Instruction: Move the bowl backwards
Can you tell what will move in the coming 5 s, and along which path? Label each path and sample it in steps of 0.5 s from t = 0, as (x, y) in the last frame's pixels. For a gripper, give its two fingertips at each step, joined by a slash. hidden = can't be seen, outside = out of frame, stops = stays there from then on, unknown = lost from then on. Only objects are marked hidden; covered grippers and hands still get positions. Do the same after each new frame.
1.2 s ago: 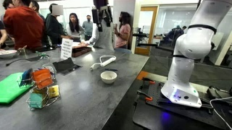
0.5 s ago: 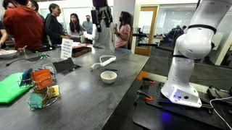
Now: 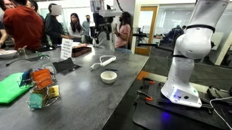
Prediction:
gripper: (107, 40)/(98, 43) (112, 54)/(100, 57) (110, 66)/(98, 67) (107, 70)/(96, 71) (109, 78)/(99, 80) (107, 80)/(99, 82) (108, 80)/(98, 82) (108, 77)/(98, 79) (107, 78)/(100, 78) (104, 79)/(103, 79) (103, 76)/(102, 76)

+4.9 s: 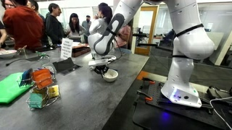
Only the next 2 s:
white bowl: (110, 75) (105, 72) (99, 71) stops
gripper: (104, 77)/(103, 77) (99, 73)/(98, 74) (94, 73)/(93, 74) (94, 75)/(90, 76) (97, 68)/(87, 71)

